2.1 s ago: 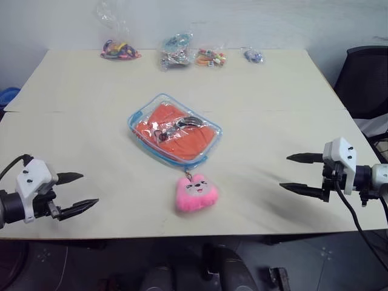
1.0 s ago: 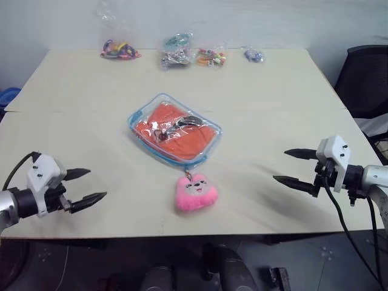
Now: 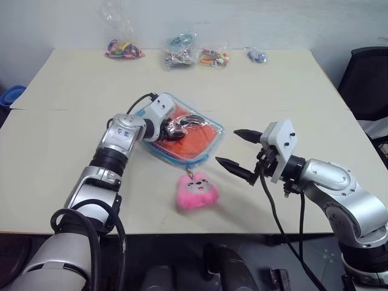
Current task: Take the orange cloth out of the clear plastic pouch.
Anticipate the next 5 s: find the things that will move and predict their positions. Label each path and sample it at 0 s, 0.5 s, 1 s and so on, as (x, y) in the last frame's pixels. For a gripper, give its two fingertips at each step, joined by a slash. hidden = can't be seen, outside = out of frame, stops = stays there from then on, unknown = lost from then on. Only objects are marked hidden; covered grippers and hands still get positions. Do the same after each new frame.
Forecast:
clear plastic pouch with blue trim: (178, 131) (176, 131) (172, 131) (177, 130) (177, 130) (177, 130) (180, 130) (179, 130) (168, 146) (155, 154) (151, 150)
orange cloth: (178, 131) (177, 131) (172, 131) (177, 131) (177, 131) (177, 131) (180, 130) (179, 131) (169, 147) (156, 154) (152, 149)
pink plush keychain: (198, 192) (197, 192) (193, 193) (197, 193) (197, 193) (197, 193) (199, 192) (198, 192) (199, 201) (200, 206) (197, 200)
black tool in clear wrapper: (180, 127) (153, 126) (51, 134) (38, 157) (37, 159) (37, 159) hidden hidden hidden (36, 163) (38, 163)
left gripper: (179, 123)/(185, 134) (150, 127)/(153, 130) (51, 135)/(54, 139) (36, 152)/(38, 161) (37, 126)/(34, 159) (119, 118)/(121, 146) (147, 116)/(145, 132) (149, 123)/(148, 127) (136, 145)/(136, 149) (129, 162)/(130, 166) (128, 157)/(134, 167)
right gripper: (233, 132)/(215, 158) (229, 133)/(212, 160) (212, 140)/(203, 174) (207, 141)/(202, 175) (217, 145)/(210, 177) (223, 143)/(214, 175) (228, 145)/(215, 176) (230, 149)/(218, 180) (223, 156)/(216, 190) (216, 161)/(213, 197) (216, 163)/(213, 198)

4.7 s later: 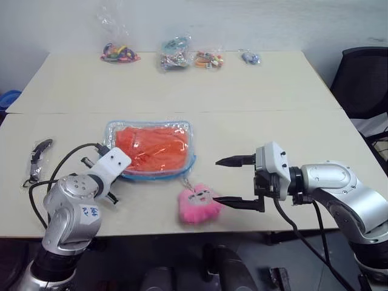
clear plastic pouch with blue trim: (150, 150) (152, 150) (154, 149) (156, 149) (156, 149) (153, 150) (149, 150) (147, 151) (146, 150) (164, 155) (178, 159)
orange cloth: (152, 149) (153, 149) (155, 149) (157, 149) (157, 149) (154, 149) (151, 150) (150, 150) (149, 150) (166, 156) (179, 161)
pink plush keychain: (199, 204) (196, 197) (196, 196) (197, 196) (197, 190) (182, 186) (167, 188) (165, 190) (162, 191) (116, 182) (82, 175)
black tool in clear wrapper: (38, 163) (38, 163) (39, 162) (39, 161) (40, 161) (36, 164) (32, 166) (30, 167) (28, 168) hidden hidden
left gripper: (127, 161)/(129, 164) (129, 155)/(137, 169) (150, 165)/(154, 186) (175, 177)/(173, 205) (193, 183)/(190, 200) (177, 181)/(177, 190) (161, 184)/(161, 192) (158, 186)/(158, 194) (155, 187)/(156, 195) (107, 179)/(109, 187) (73, 173)/(76, 181)
right gripper: (215, 163)/(212, 198) (216, 164)/(213, 198) (217, 160)/(214, 196) (219, 159)/(217, 194) (225, 163)/(222, 199) (212, 152)/(209, 186) (193, 147)/(194, 174) (185, 155)/(187, 169) (182, 162)/(184, 165) (201, 173)/(202, 176) (215, 181)/(216, 184)

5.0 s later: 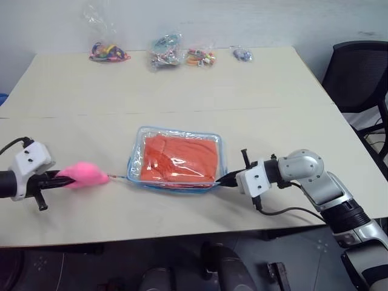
clear plastic pouch with blue trim: (178, 159) (179, 160) (181, 160) (180, 161) (180, 161) (180, 161) (180, 160) (183, 163) stops
pink plush keychain: (82, 175) (96, 175) (111, 175) (112, 181) (107, 182) (102, 183) (103, 184) (103, 187) (103, 188) (101, 188) (98, 185)
left gripper: (73, 173)/(76, 181) (107, 158)/(108, 176) (141, 142)/(141, 172) (162, 151)/(160, 182) (155, 153)/(151, 183) (149, 155)/(141, 184) (148, 163)/(143, 178) (151, 169)/(149, 177) (151, 174)/(150, 178) (149, 170)/(146, 184) (145, 161)/(141, 184)
right gripper: (215, 181)/(216, 184) (219, 170)/(218, 186) (223, 159)/(220, 188) (226, 157)/(222, 191) (227, 162)/(223, 196) (228, 167)/(223, 201) (229, 169)/(224, 203) stops

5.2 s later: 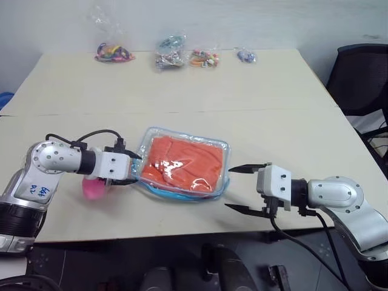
clear plastic pouch with blue trim: (182, 164) (180, 164) (191, 158) (203, 149) (211, 144) (211, 144) (210, 144) (211, 144) (212, 143) (214, 141) (209, 142)
orange cloth: (183, 164) (182, 164) (193, 157) (204, 149) (210, 144) (210, 144) (210, 142) (210, 142) (212, 142) (213, 141) (209, 141)
pink plush keychain: (96, 183) (95, 184) (113, 182) (133, 178) (145, 175) stops
left gripper: (142, 159)/(139, 181) (139, 169)/(138, 173) (155, 161)/(154, 164) (173, 153)/(171, 156) (184, 148)/(182, 150) stops
right gripper: (228, 170)/(224, 204) (228, 170)/(224, 204) (226, 165)/(222, 192) (224, 159)/(220, 178) (223, 155)/(218, 172) (224, 152)/(219, 169) (216, 144)/(212, 165) (215, 149)/(211, 165) (204, 150)/(201, 166) (212, 149)/(209, 162) (208, 153)/(207, 157)

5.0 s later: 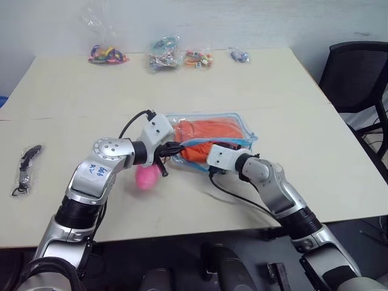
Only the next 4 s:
clear plastic pouch with blue trim: (209, 142) (213, 141) (232, 141) (233, 139) (223, 139) (217, 141) (215, 144) (213, 145) (212, 145)
orange cloth: (209, 141) (210, 153) (212, 171) (210, 174) (208, 179) (238, 182) (289, 172) (315, 175) (332, 183)
pink plush keychain: (148, 174) (150, 173) (161, 164) (170, 158) (162, 157) (157, 161) (156, 168) (154, 169) (152, 170)
black tool in clear wrapper: (27, 170) (29, 168) (32, 166) (32, 166) (33, 166) (33, 165) (33, 165) hidden hidden
left gripper: (185, 146)/(183, 149) (186, 144)/(184, 147) (193, 133)/(192, 136) (201, 126)/(199, 129) (188, 128)/(186, 131) (179, 134)/(180, 144) (174, 148)/(179, 166) (178, 142)/(180, 165) (185, 138)/(184, 161)
right gripper: (208, 153)/(207, 157) (216, 165)/(215, 169) (222, 178)/(219, 186) (216, 186)/(218, 193) (223, 179)/(224, 187) (260, 175)/(261, 183) (310, 176)/(309, 182) (338, 181)/(334, 193) (356, 187)/(350, 210)

